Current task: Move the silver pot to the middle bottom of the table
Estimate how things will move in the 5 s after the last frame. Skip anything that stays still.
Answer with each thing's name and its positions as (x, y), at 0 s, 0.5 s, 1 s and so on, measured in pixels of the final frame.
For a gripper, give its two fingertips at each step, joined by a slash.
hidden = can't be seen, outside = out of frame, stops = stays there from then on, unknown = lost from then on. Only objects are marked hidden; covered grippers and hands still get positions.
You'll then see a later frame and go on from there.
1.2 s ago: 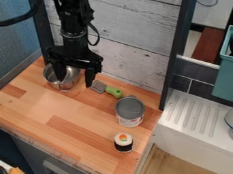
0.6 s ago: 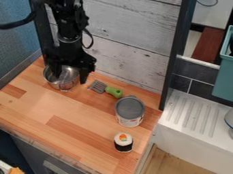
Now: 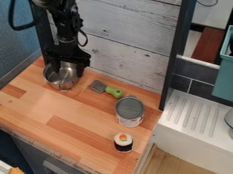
silver pot: (62, 74) (62, 74) (61, 74) (57, 76) (47, 73) (37, 73) (48, 97) (60, 118) (64, 128) stops
black robot gripper: (56, 72)/(79, 77) (62, 79)/(81, 83) (68, 81)/(79, 86) (71, 82)/(75, 86) (64, 78)/(69, 81) (57, 79)/(63, 81) (69, 103)/(75, 106) (81, 125)/(86, 127) (83, 136)/(89, 138) (77, 134)/(95, 136) (73, 124)/(100, 127)

